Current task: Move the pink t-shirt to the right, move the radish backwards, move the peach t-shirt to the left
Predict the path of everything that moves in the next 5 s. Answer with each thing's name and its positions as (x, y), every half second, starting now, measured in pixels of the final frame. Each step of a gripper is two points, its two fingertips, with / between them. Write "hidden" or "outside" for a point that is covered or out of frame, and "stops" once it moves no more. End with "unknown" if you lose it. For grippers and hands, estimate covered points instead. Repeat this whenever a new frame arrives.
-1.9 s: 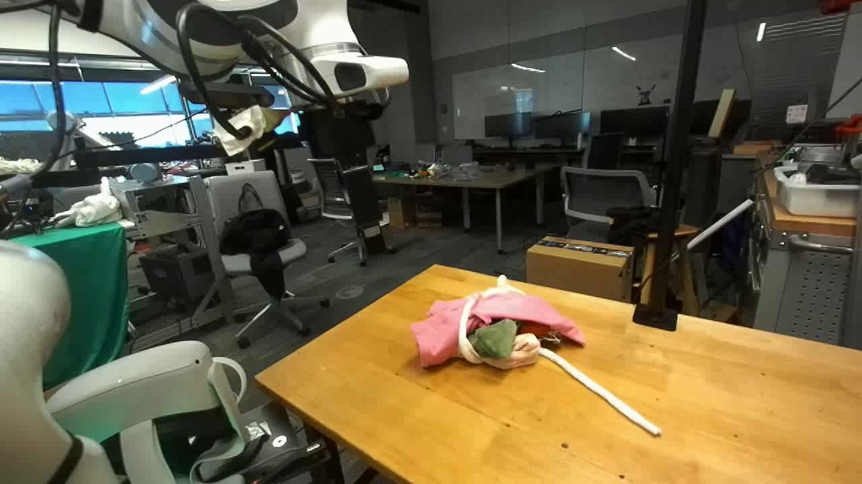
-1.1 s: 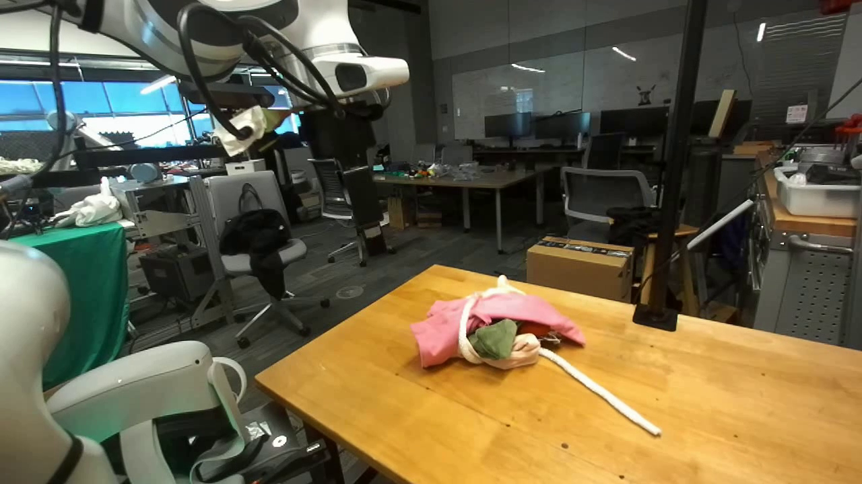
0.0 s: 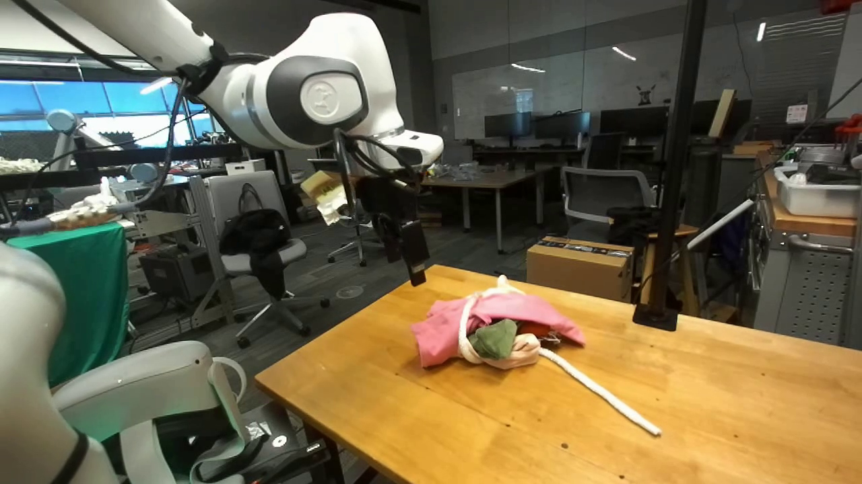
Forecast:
pink t-shirt: (485, 324) (485, 324) (485, 324) (485, 324) (486, 324) (488, 325) (489, 325) (490, 325) (496, 325) (495, 305) (489, 271)
peach t-shirt: (493, 339) (493, 339) (493, 339) (493, 339) (493, 339) (495, 340) (496, 340) (497, 340) (504, 341) (495, 335) (475, 323)
white rope: (536, 351) (536, 351) (536, 351) (536, 351) (536, 351) (538, 352) (539, 352) (540, 352) (549, 352) (544, 360) (530, 372)
gripper: (420, 282)/(396, 262) (420, 296)/(397, 275) (433, 301)/(412, 280) (437, 320)/(420, 298) (441, 327)/(430, 304) (453, 336)/(445, 313) (453, 347)/(447, 324) (456, 346)/(452, 331) (461, 340)/(460, 338) (467, 333)/(466, 332) (458, 284)/(458, 283)

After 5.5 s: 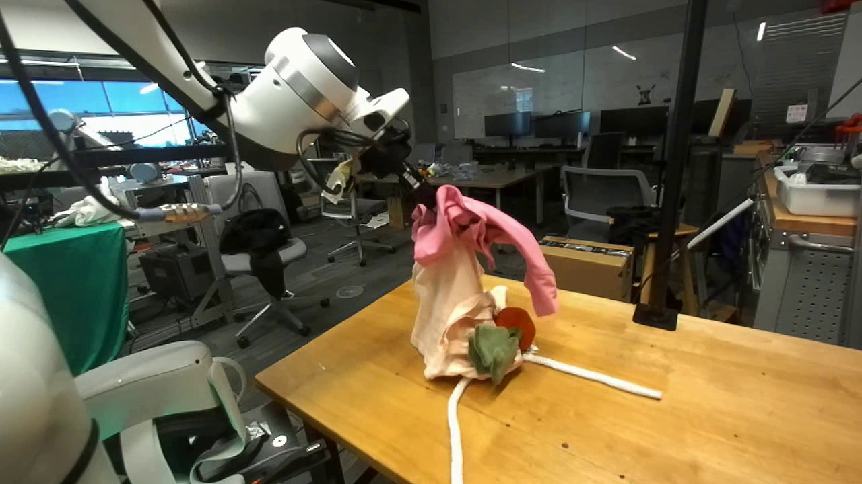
pink t-shirt: (482, 235) (499, 219) (504, 208) (467, 224) (447, 258) (444, 279) (444, 305) (440, 315) stops
peach t-shirt: (454, 311) (466, 301) (471, 296) (452, 304) (438, 323) (435, 330) (434, 339) stops
red plush radish with green leaves: (502, 343) (507, 352) (509, 359) (502, 358) stops
gripper: (449, 218)/(448, 217) (466, 195)/(465, 195) (470, 187)/(469, 187) (447, 200)/(446, 199) (435, 230)/(433, 228) (428, 252)/(426, 250) (426, 262)/(421, 255) (435, 271)/(418, 249) (447, 290)/(422, 270) (437, 297)/(412, 278) (419, 295)/(393, 278)

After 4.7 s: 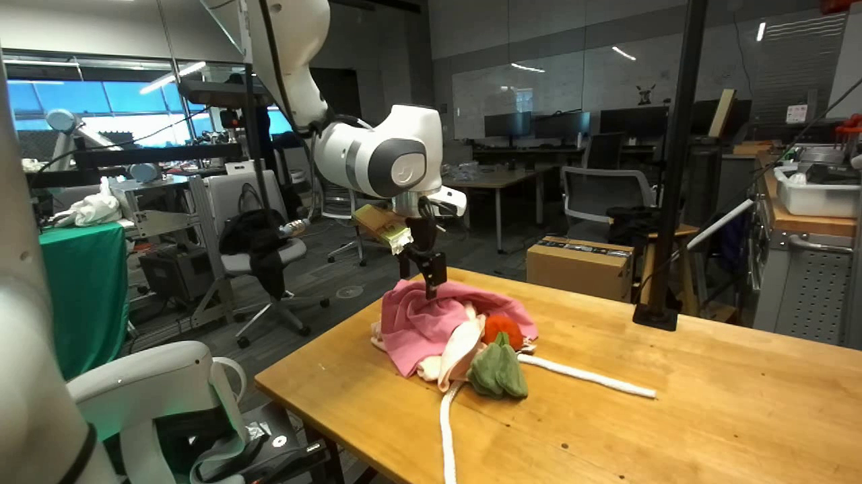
pink t-shirt: (439, 319) (439, 319) (441, 318) (444, 317) (447, 316) (453, 312) (494, 298) (541, 282) (641, 290) (766, 275) (822, 307)
gripper: (431, 296)/(406, 277) (425, 295)/(398, 281) (451, 297)/(422, 288) (454, 296)/(432, 289) (446, 294)/(441, 292) (452, 289)/(451, 289) (497, 258)/(496, 259) (543, 227)/(542, 227) (622, 214)/(621, 214) (780, 184)/(778, 185) outside

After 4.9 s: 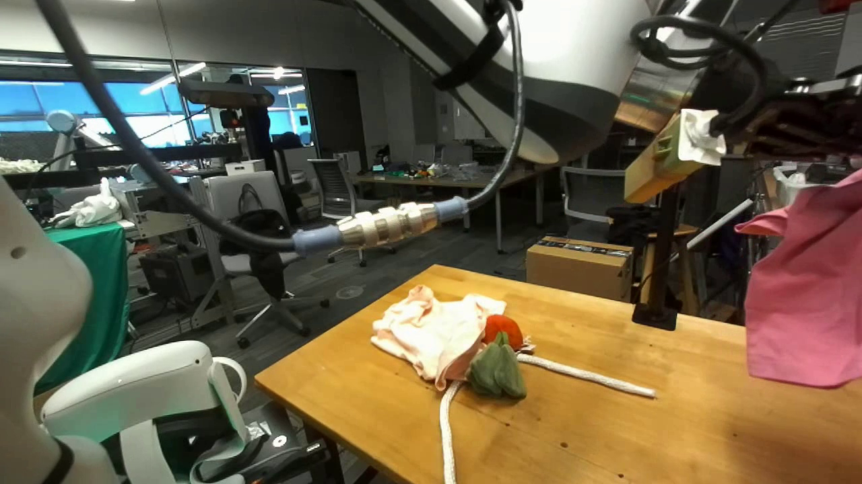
pink t-shirt: (824, 290) (807, 413) (797, 443) stops
gripper: outside outside outside (770, 268)/(694, 264) (607, 282)/(559, 271) (566, 292)/(519, 281) (539, 291)/(497, 278) (529, 304)/(493, 286) (522, 318)/(493, 298) (519, 321)/(494, 300) (517, 326)/(493, 304)

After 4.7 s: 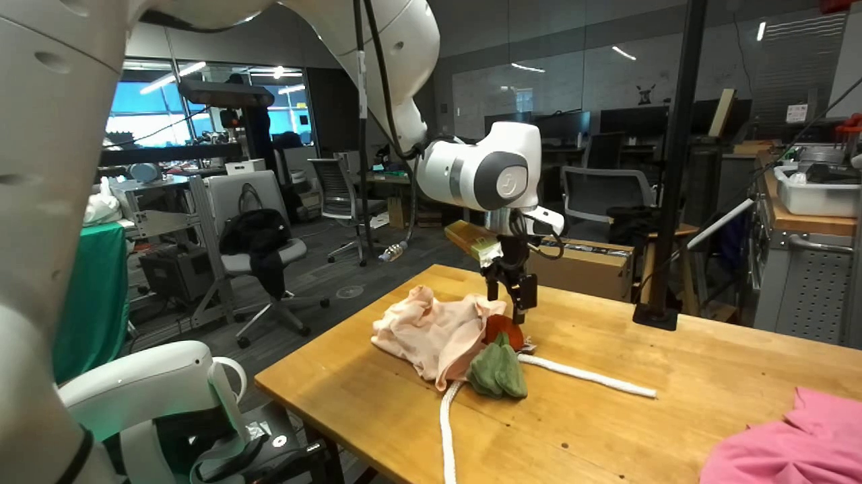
red plush radish with green leaves: (500, 358) (496, 360) (493, 362) (490, 363) (491, 362) (492, 362) (492, 362) (494, 361) (501, 361) (516, 358) (552, 340)
gripper: (518, 323)/(494, 301) (515, 331)/(492, 308) (507, 340)/(484, 317) (504, 342)/(481, 319) (513, 337)/(490, 314) (525, 342)/(501, 318) (524, 345)/(501, 321) (519, 346)/(497, 323) (518, 343)/(508, 333) (525, 338)/(522, 335) (560, 312)/(557, 311)

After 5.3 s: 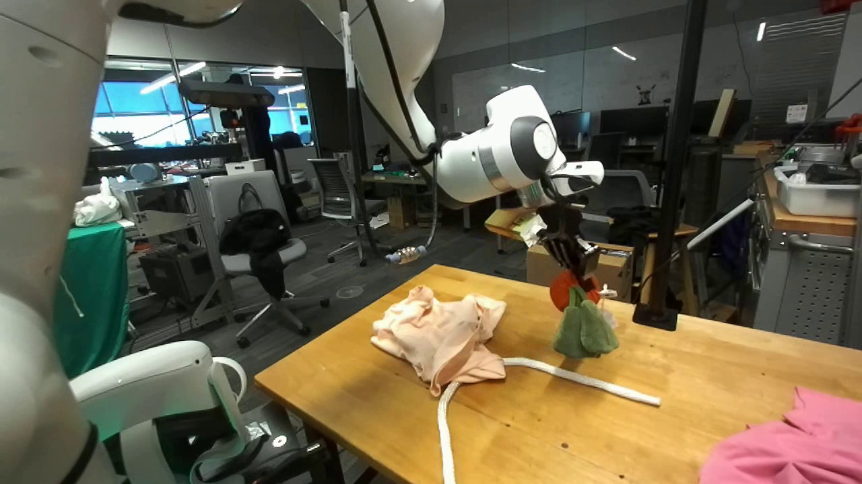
red plush radish with green leaves: (582, 316) (593, 314) (605, 311) (615, 310) (603, 324) (593, 336) stops
gripper: (587, 289)/(583, 288) (611, 269)/(607, 268) (624, 270)/(621, 268) (628, 281)/(621, 276) (634, 286)/(610, 269) (607, 285)/(580, 269) (546, 296)/(520, 281) (514, 324)/(487, 304) (477, 324)/(447, 299) (459, 340)/(427, 313) (454, 348)/(420, 322)

